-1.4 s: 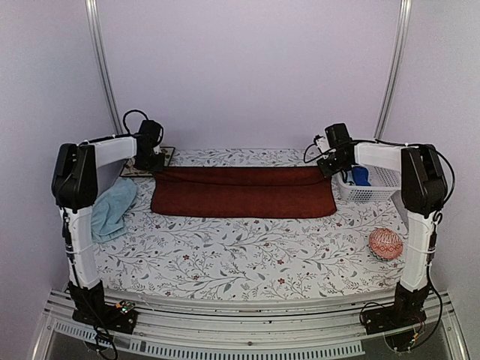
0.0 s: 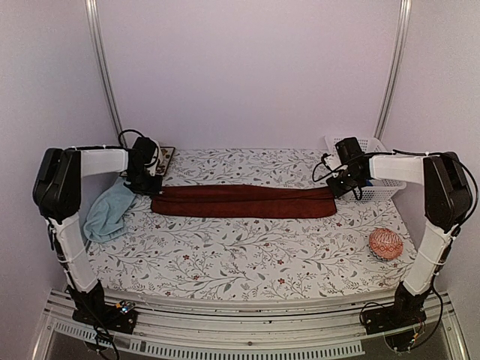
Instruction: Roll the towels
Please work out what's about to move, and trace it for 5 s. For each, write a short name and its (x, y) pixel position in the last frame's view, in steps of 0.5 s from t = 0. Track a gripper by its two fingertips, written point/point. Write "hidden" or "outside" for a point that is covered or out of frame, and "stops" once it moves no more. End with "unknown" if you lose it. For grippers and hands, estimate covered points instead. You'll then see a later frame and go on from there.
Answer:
robot's left gripper: (154, 194)/(154, 194) (153, 195)/(153, 195) (152, 202)/(152, 202) (149, 200)/(149, 200) (139, 202)/(155, 205) (132, 192)/(146, 193) (149, 190)/(163, 190) (153, 187)/(165, 187) (150, 191)/(162, 191) stops
robot's right gripper: (334, 189)/(335, 188) (334, 196)/(334, 195) (336, 208)/(336, 208) (338, 207)/(339, 206) (333, 211)/(342, 206) (333, 199)/(346, 193) (319, 185)/(332, 182) (322, 194)/(334, 190) (324, 196)/(337, 193) stops

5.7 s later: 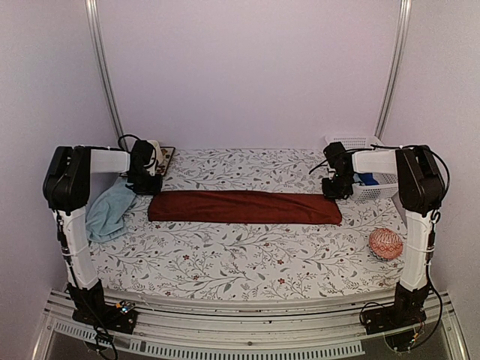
dark red towel: (245, 207) (244, 206) (243, 205) (243, 204) (243, 203) (243, 201) (242, 201) (241, 200) (241, 200) (240, 200) (236, 201)
robot's left gripper: (156, 193)/(156, 193) (154, 195)/(154, 195) (153, 189)/(153, 189) (151, 181)/(151, 181) (151, 182)/(151, 182) (150, 182)/(150, 182) (142, 185)/(155, 184) (137, 176)/(158, 174) (157, 196)/(167, 196) (158, 203)/(167, 203) (155, 205)/(162, 205)
robot's right gripper: (332, 197)/(333, 197) (334, 195)/(335, 195) (335, 187)/(336, 187) (336, 186)/(337, 186) (337, 186)/(338, 185) (336, 183)/(337, 183) (331, 183)/(340, 181) (323, 187)/(331, 185) (321, 199)/(324, 199) (323, 207)/(326, 206) (314, 210)/(316, 209)

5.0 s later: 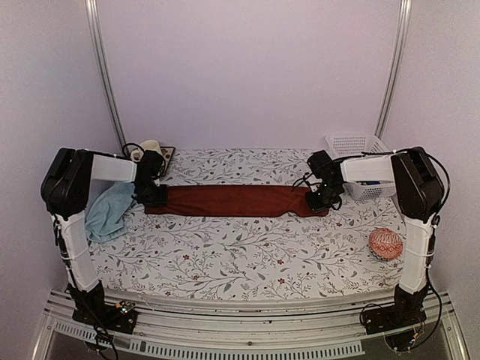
dark red towel: (236, 201) (231, 202) (231, 202) (230, 202) (230, 203) (229, 203) (229, 203) (229, 203) (239, 204) (246, 202) (245, 200)
robot's left gripper: (154, 205)/(161, 205) (140, 205)/(153, 205) (135, 197)/(160, 197) (138, 186)/(164, 187) (139, 185)/(164, 187) (140, 180)/(165, 182) stops
robot's right gripper: (312, 211)/(315, 210) (315, 209)/(322, 207) (317, 204)/(329, 204) (314, 209)/(325, 212) (313, 207)/(323, 212) (313, 212)/(320, 216) (315, 208)/(323, 213) (315, 208)/(318, 209) (327, 207)/(328, 207) (350, 190)/(350, 190) (289, 168)/(289, 168)

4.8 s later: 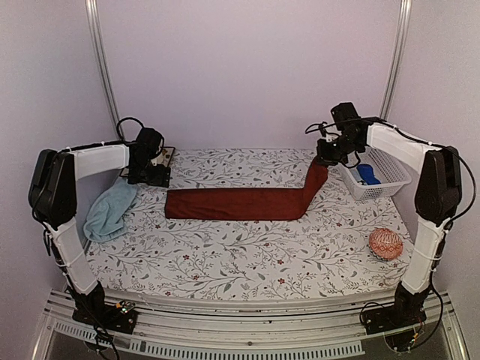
dark red towel: (249, 200) (237, 202) (228, 203) (234, 201) (241, 199) (257, 198) (269, 199) (277, 200) (278, 201) (263, 203) (251, 204)
robot's left gripper: (141, 181)/(166, 183) (142, 177)/(167, 177) (142, 176)/(167, 173) (169, 176)/(193, 173) (228, 179)/(248, 173) (262, 189)/(276, 182) (253, 195)/(271, 187) (221, 180)/(239, 171) (207, 187)/(226, 178) (183, 185)/(202, 177) (170, 189)/(190, 181)
robot's right gripper: (316, 163)/(316, 163) (257, 178)/(257, 178) (230, 187)/(231, 187) (250, 161)/(251, 161) (299, 161)/(300, 161) (335, 165)/(336, 165) (357, 173)/(358, 173) (379, 175)/(379, 176) (363, 165)/(364, 165) (284, 167)/(284, 167) (241, 173)/(241, 172)

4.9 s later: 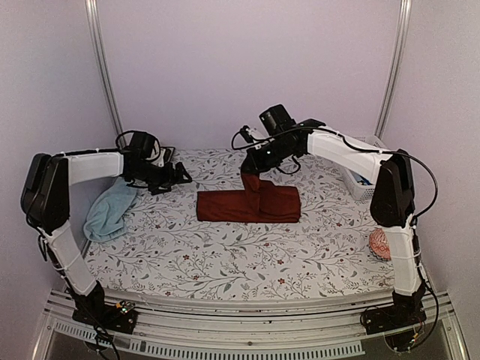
robot's left gripper: (171, 189)/(191, 180) (170, 192)/(189, 183) (170, 191)/(190, 182) (170, 191)/(190, 182) (181, 181)/(199, 174) (213, 177)/(226, 188) (215, 192)/(222, 203) (216, 196)/(216, 197) (205, 180)/(208, 182) (194, 182)/(209, 186) (199, 205)/(216, 203)
robot's right gripper: (243, 171)/(244, 171) (238, 176)/(239, 176) (230, 184)/(231, 184) (219, 187)/(224, 186) (225, 186)/(233, 185) (287, 163)/(298, 162) (287, 161)/(300, 160) (288, 162)/(301, 161) (287, 162)/(299, 161) (287, 168)/(300, 167) (288, 168)/(301, 168)

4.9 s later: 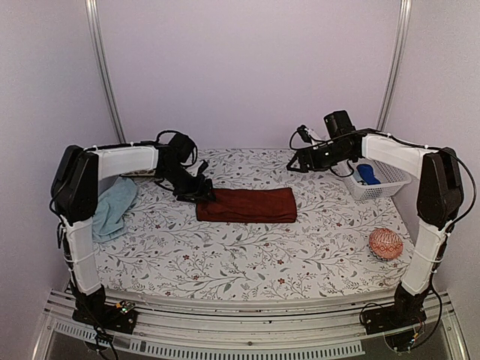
robot's left gripper: (198, 201)/(216, 200) (199, 214)/(214, 212) (199, 212)/(211, 209) (202, 209)/(214, 205) (204, 207)/(213, 204) (201, 215)/(210, 212) (203, 209)/(211, 206) (203, 211)/(210, 209) (205, 213)/(207, 213) (206, 211)/(206, 211) (203, 205)/(203, 205)

